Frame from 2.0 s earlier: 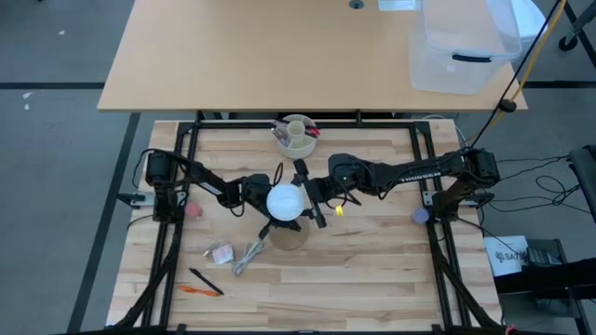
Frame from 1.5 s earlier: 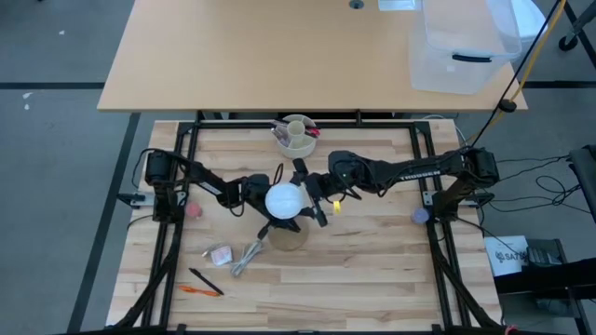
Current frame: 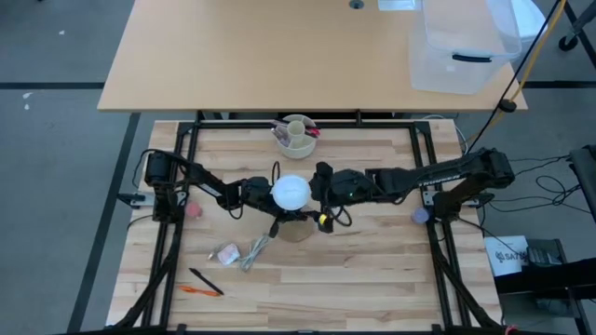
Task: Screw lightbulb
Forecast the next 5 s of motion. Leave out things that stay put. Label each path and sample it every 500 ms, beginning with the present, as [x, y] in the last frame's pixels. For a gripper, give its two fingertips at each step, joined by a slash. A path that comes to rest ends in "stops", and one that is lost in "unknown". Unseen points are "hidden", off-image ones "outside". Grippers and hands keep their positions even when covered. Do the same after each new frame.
white light bulb: [291, 193] [292, 188] [291, 189] [290, 187] [290, 188] [290, 195] [290, 206] [291, 216] [294, 224] [293, 221] [303, 210]
round wooden lamp base: [294, 222] [296, 220] [296, 219] [295, 219] [293, 221] [291, 224] [288, 229] [285, 234] [293, 242] [296, 243] [298, 241]
bundled grey power cord with tag: [243, 253] [246, 251] [246, 251] [248, 252] [247, 254] [247, 258] [247, 263] [247, 268] [257, 280] stops
robot's left gripper: [306, 217]/[306, 219] [307, 212]/[307, 213] [308, 212]/[307, 213] [308, 211]/[307, 212] [307, 215]/[307, 216] [302, 228]/[302, 230] [299, 236]/[298, 237] [296, 241]/[295, 242] [301, 251]/[300, 252] [306, 247]/[305, 248] [310, 244]/[309, 245]
robot's right gripper: [297, 213]/[298, 191] [284, 206]/[292, 185] [284, 200]/[294, 179] [282, 192]/[292, 171] [283, 189]/[292, 171] [281, 206]/[282, 187] [284, 219]/[279, 202] [288, 227]/[280, 211] [295, 236]/[284, 222] [293, 235]/[282, 218] [310, 229]/[297, 209]

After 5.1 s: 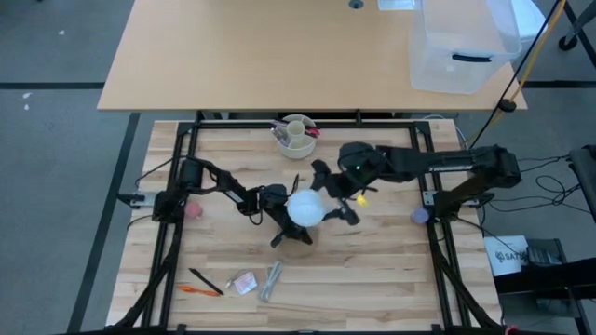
white light bulb: [305, 207] [307, 202] [308, 197] [309, 191] [309, 184] [309, 182] [308, 188] [309, 190] stops
round wooden lamp base: [298, 240] [302, 234] [306, 227] [306, 222] [306, 216] [306, 216] [306, 222] [305, 228] stops
bundled grey power cord with tag: [261, 282] [273, 279] [285, 276] [295, 272] [305, 268] [310, 269] [309, 277] [308, 284] stops
robot's left gripper: [311, 242]/[310, 243] [318, 234]/[318, 236] [322, 223]/[322, 225] [323, 212]/[323, 214] [323, 204]/[323, 205] [323, 210]/[324, 211] [323, 222]/[323, 223] [319, 233]/[319, 234] stops
robot's right gripper: [314, 223]/[302, 202] [319, 210]/[315, 189] [315, 208]/[321, 189] [314, 204]/[320, 184] [303, 196]/[310, 176] [300, 195]/[307, 174] [302, 196]/[305, 183] [304, 201]/[303, 189] [306, 204]/[302, 192] [308, 206]/[303, 194] [310, 208]/[304, 196]

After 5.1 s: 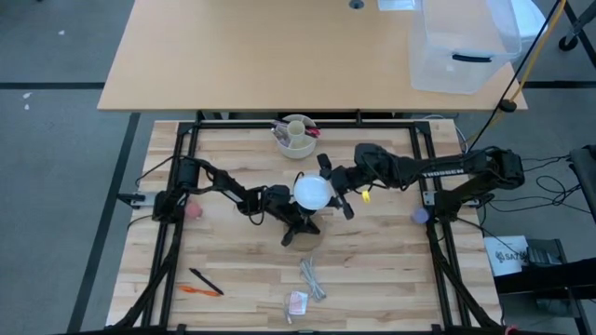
bundled grey power cord with tag: [307, 288] [307, 287] [307, 285] [308, 279] stops
robot's left gripper: [317, 231]/[317, 232] [318, 230]/[317, 231] [319, 225]/[319, 227] [321, 215]/[321, 216] [321, 214]/[321, 215] [321, 219]/[321, 221] [320, 226]/[319, 227] stops
robot's right gripper: [308, 206]/[303, 194] [311, 213]/[303, 194] [309, 210]/[308, 191] [301, 204]/[307, 185] [295, 190]/[305, 172] [296, 191]/[302, 179] [297, 196]/[298, 184] [300, 204]/[297, 192] [305, 207]/[299, 195] [303, 204]/[298, 191] [312, 208]/[304, 188]

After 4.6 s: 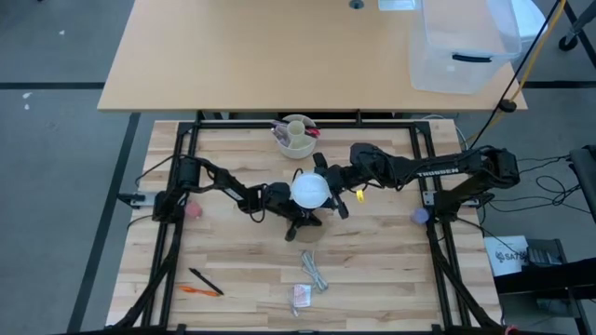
robot's left gripper: [319, 227]/[318, 228] [319, 227]/[319, 228] [321, 220]/[320, 222] [322, 212]/[322, 213] [322, 210]/[322, 212] [322, 210]/[322, 211] [322, 214]/[322, 215] [321, 221]/[320, 222] [321, 217]/[321, 219] [322, 212]/[322, 214] [322, 213]/[322, 214]
robot's right gripper: [304, 206]/[297, 190] [315, 205]/[308, 185] [316, 211]/[314, 190] [304, 203]/[311, 183] [298, 187]/[309, 170] [297, 187]/[309, 168] [299, 191]/[304, 179] [298, 197]/[299, 184] [303, 195]/[302, 183] [303, 198]/[302, 186] [315, 200]/[315, 181]

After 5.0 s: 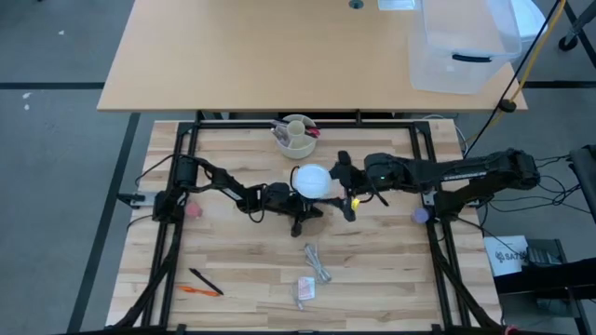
robot's right gripper: [315, 200]/[315, 181] [321, 199]/[325, 181] [307, 198]/[317, 181] [302, 184]/[314, 168] [302, 183]/[309, 171] [302, 188]/[305, 175] [303, 196]/[300, 184] [308, 200]/[304, 189] [309, 204]/[305, 183] [327, 206]/[327, 186] [316, 210]/[323, 191]

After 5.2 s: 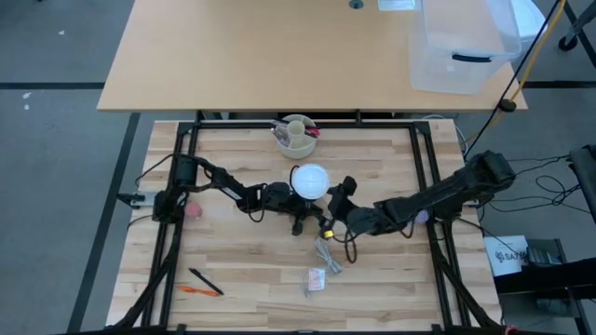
bundled grey power cord with tag: [322, 266] [332, 256] [332, 255] [332, 255] [334, 256] [339, 254] [345, 251] [347, 250] stops
robot's left gripper: [321, 209]/[321, 210] [321, 200]/[321, 201] [321, 200]/[321, 201] [321, 207]/[321, 208] [319, 218]/[319, 219] [318, 222]/[317, 223] [318, 222]/[317, 223] [318, 221]/[318, 222] [318, 220]/[318, 221] [319, 219]/[319, 220] [321, 214]/[320, 215]
robot's right gripper: [308, 207]/[317, 189] [300, 187]/[314, 172] [297, 178]/[308, 164] [300, 180]/[306, 170] [297, 187]/[300, 176] [296, 195]/[296, 183] [302, 205]/[298, 193] [312, 211]/[304, 190] [319, 202]/[314, 179] [316, 208]/[315, 186] [297, 196]/[306, 176]

